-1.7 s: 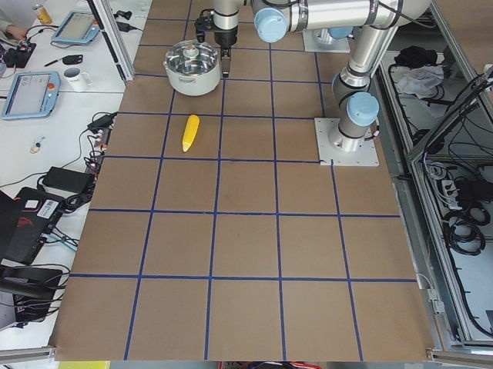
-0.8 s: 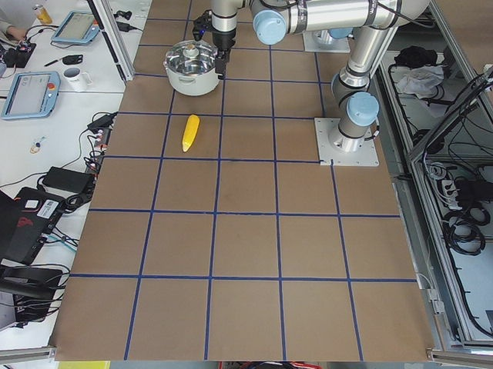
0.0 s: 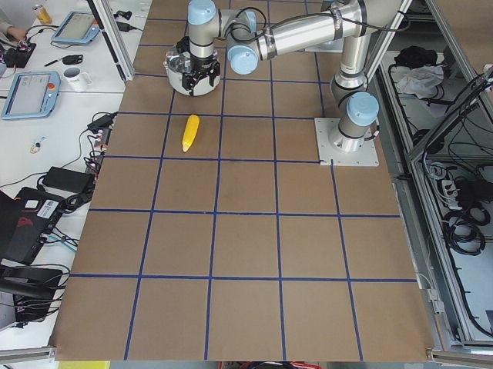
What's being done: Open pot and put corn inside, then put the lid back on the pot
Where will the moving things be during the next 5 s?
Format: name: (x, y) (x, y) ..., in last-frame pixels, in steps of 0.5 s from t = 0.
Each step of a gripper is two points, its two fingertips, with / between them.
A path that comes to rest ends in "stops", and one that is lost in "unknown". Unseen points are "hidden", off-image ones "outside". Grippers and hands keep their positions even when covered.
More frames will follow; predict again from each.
yellow corn cob: (190, 132) (190, 132) (190, 132) (190, 132) (190, 132) (191, 133) (192, 135) (190, 132) (189, 109) (188, 86) (188, 67)
robot's left gripper: (191, 98)/(209, 90) (182, 113)/(203, 109) (179, 123)/(200, 121) (181, 130)/(201, 128) (183, 133)/(203, 131) (184, 135)/(203, 132) (186, 136)/(202, 135) (187, 134)/(196, 134) (183, 117)/(192, 118) (181, 92)/(190, 93) (182, 62)/(189, 64)
robot's right gripper: outside outside outside (199, 25)/(199, 16) (189, 48)/(191, 38) (188, 54)/(190, 43) (188, 54)/(190, 45) (189, 54)/(189, 48) (189, 46)/(190, 40) (202, 22)/(203, 16) outside

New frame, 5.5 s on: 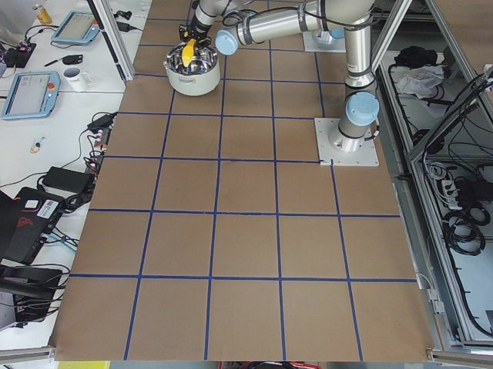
yellow corn cob: (188, 52) (188, 57) (189, 61) (190, 65) (192, 65) stops
glass pot lid: hidden hidden hidden hidden hidden hidden hidden (195, 37) (193, 44) (191, 51) (191, 55)
robot's left gripper: (184, 51)/(191, 53) (186, 53)/(193, 56) (188, 58)/(194, 61) (182, 53)/(200, 57) (186, 43)/(204, 46) (187, 51)/(205, 49) (199, 59)/(214, 49) (215, 70)/(222, 55) (225, 70)/(228, 56) (232, 70)/(233, 56) (235, 66)/(237, 52)
robot's right gripper: outside outside outside outside outside outside (202, 16)/(202, 10) (193, 38)/(194, 32) (190, 47)/(192, 41) (188, 49)/(189, 43) (188, 52)/(190, 46)

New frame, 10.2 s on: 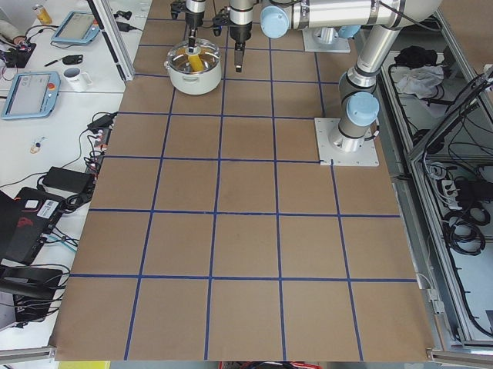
robot's right gripper: (190, 54)/(191, 48) (189, 53)/(190, 47) (189, 51)/(190, 45) (189, 53)/(190, 46) (189, 53)/(190, 47) (189, 53)/(190, 47) (189, 54)/(190, 48) (190, 54)/(191, 48) (190, 54)/(191, 48) (191, 51)/(192, 40) (203, 31)/(203, 19)

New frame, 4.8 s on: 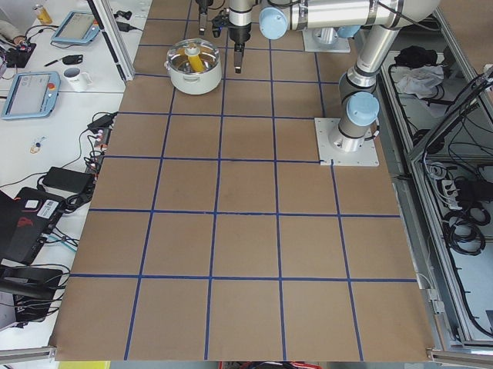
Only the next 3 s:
robot's right gripper: (198, 38)/(199, 27) (214, 8)/outside outside outside outside outside outside

